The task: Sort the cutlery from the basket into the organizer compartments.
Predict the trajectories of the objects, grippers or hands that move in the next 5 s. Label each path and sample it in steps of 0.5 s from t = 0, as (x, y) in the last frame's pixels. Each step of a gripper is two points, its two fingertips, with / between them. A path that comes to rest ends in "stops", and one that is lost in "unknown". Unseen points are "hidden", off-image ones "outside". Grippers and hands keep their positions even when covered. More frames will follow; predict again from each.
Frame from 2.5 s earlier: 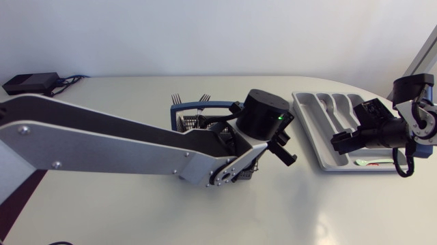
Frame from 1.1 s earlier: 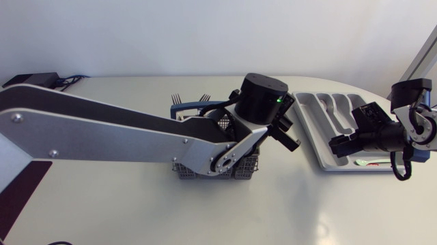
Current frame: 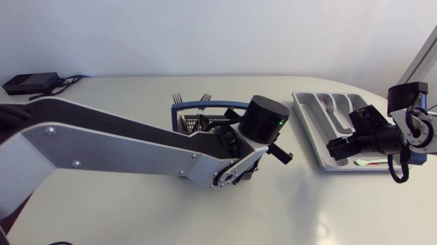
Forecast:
metal table knife: hidden hidden hidden hidden (269, 110) (280, 112) (293, 114) (306, 117) (349, 110) (381, 105) (374, 112)
robot's left gripper: (266, 127)/(267, 128) (265, 125)/(265, 125) (267, 106)/(267, 106) (267, 77)/(267, 77) (276, 95)/(276, 95) (279, 95)/(279, 95) (268, 86)/(285, 88) (222, 48)/(250, 50) (213, 77)/(240, 95) (212, 99)/(236, 121) (214, 113)/(236, 137)
robot's right gripper: (325, 148)/(347, 141) (320, 148)/(342, 140) (309, 140)/(331, 129) (291, 145)/(307, 128) (264, 142)/(276, 127) (259, 135)/(263, 129) (260, 135)/(261, 134) (300, 135)/(301, 134) (357, 126)/(358, 126) (379, 115)/(380, 115) (372, 116)/(373, 116)

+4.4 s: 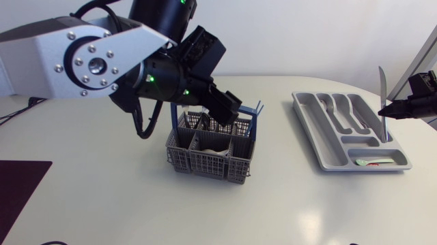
metal table knife: (383, 104) (375, 111) (367, 117) (363, 121) (363, 121) (363, 121) (363, 121) (363, 121) (363, 121) (363, 121) hidden
robot's left gripper: (214, 94)/(238, 115) (214, 112)/(236, 136) (216, 120)/(238, 145) (213, 129)/(233, 156) (220, 135)/(235, 160) (224, 146)/(232, 160) (223, 146)/(228, 156) (219, 145)/(227, 158) (215, 145)/(223, 158) (210, 145)/(217, 157) (207, 146)/(212, 156)
robot's right gripper: (377, 115)/(378, 115) (375, 113)/(376, 113) (369, 122)/(371, 122) (360, 129)/(374, 128) (353, 127)/(375, 124) (340, 137)/(364, 130) (335, 144)/(360, 136) (335, 146)/(360, 137) (335, 148)/(360, 138) (335, 147)/(361, 138) (320, 155)/(346, 142)

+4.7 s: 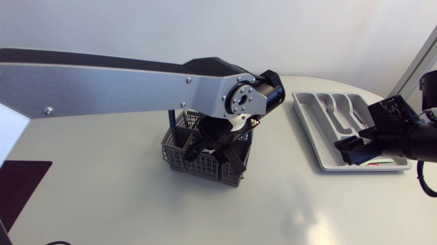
small white plastic spoon: (210, 151) hidden hidden hidden hidden (241, 167) (259, 185) (268, 182) (273, 184) (293, 172) (327, 154)
robot's left gripper: (209, 145)/(215, 156) (204, 146)/(209, 154) (203, 150)/(203, 151) (197, 140)/(198, 140) (210, 149)/(211, 149) (237, 170)/(237, 171) (256, 189)/(256, 190) (262, 186)/(262, 186) (264, 179)/(267, 185) (247, 128)/(265, 144) (201, 101)/(226, 121)
robot's right gripper: (331, 147)/(357, 136) (316, 156)/(341, 141) (315, 156)/(340, 141) (307, 159)/(332, 142) (293, 167)/(311, 142) (278, 184)/(292, 150) (265, 198)/(274, 165) (262, 196)/(266, 180) (261, 191)/(261, 190) (279, 179)/(279, 179) (329, 155)/(329, 155)

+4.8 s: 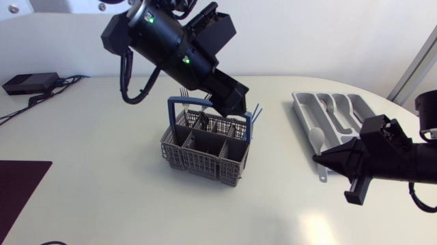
grey cutlery basket with blue handle: (206, 144) (206, 144) (206, 144) (206, 144) (206, 144) (206, 144) (206, 144) (206, 145) (206, 147) (209, 149) (215, 152)
small white plastic spoon: (319, 154) (339, 153) (359, 152) (380, 152) (376, 160) stops
blue chopstick: (246, 132) (246, 132) (246, 132) (246, 132) (246, 132) (246, 132) (246, 132) (246, 135) (246, 141) (247, 153) (241, 173)
robot's left gripper: (217, 99)/(243, 120) (188, 104)/(212, 124) (170, 109)/(195, 129) (156, 115)/(182, 137) (143, 123)/(169, 144) (134, 139)/(158, 158) (144, 149)/(158, 163) (162, 163)/(163, 164) (164, 164)/(164, 164) (170, 152)/(170, 152) (188, 137)/(188, 137)
robot's right gripper: (313, 159)/(313, 159) (348, 148)/(348, 148) (378, 140)/(378, 140) (376, 157)/(376, 157) (380, 159)/(385, 146) (327, 132)/(338, 116) (277, 131)/(287, 123) (262, 121)/(263, 121) (250, 130)/(250, 130) (249, 146)/(249, 146) (246, 161)/(246, 161)

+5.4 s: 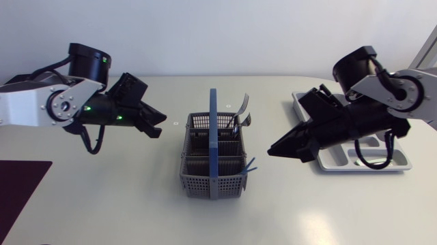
blue chopstick: (239, 174) (239, 174) (239, 174) (238, 174) (242, 167) (246, 159) (257, 145) (281, 127) (311, 131) (341, 134) (343, 137)
robot's left gripper: (165, 122)/(166, 123) (165, 139)/(167, 142) (169, 148)/(172, 153) (170, 151)/(173, 155) (170, 151)/(172, 155) (170, 150)/(172, 154) (171, 150)/(173, 155) (169, 150)/(172, 154) stops
robot's right gripper: (267, 156)/(271, 151) (264, 175)/(272, 163) (251, 179)/(257, 171) (248, 174)/(252, 168) (248, 171)/(248, 170) (258, 158)/(259, 157) (263, 150)/(263, 150) (318, 101)/(318, 101) (383, 98)/(383, 97) (362, 123)/(362, 123) (355, 127)/(355, 127)

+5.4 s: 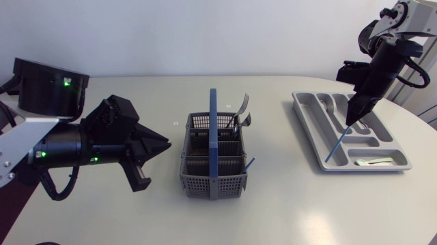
small white plastic spoon: (375, 163) (379, 163) (383, 163) (385, 163) (385, 163) (384, 163) (381, 164) (379, 164) hidden hidden hidden
blue chopstick: (340, 140) (336, 138) (332, 137) (328, 138) (327, 140) (326, 139) (323, 138) (320, 137) stops
robot's left gripper: (168, 147)/(171, 152) (168, 148)/(171, 153) (168, 148)/(171, 152) (167, 149)/(170, 154) (165, 149)/(168, 154) (167, 151)/(169, 157) (163, 152)/(166, 158) (170, 158)/(172, 164) (172, 159)/(174, 165) (173, 162)/(176, 168) (173, 162)/(176, 168)
robot's right gripper: (348, 127)/(348, 127) (333, 111)/(333, 111) (320, 116)/(320, 116) (313, 118)/(318, 116) (324, 139)/(334, 136) (339, 162)/(341, 161) (330, 163)/(331, 163) (308, 149)/(316, 142) (270, 166)/(275, 153) (246, 178)/(251, 165) (242, 175)/(243, 171)

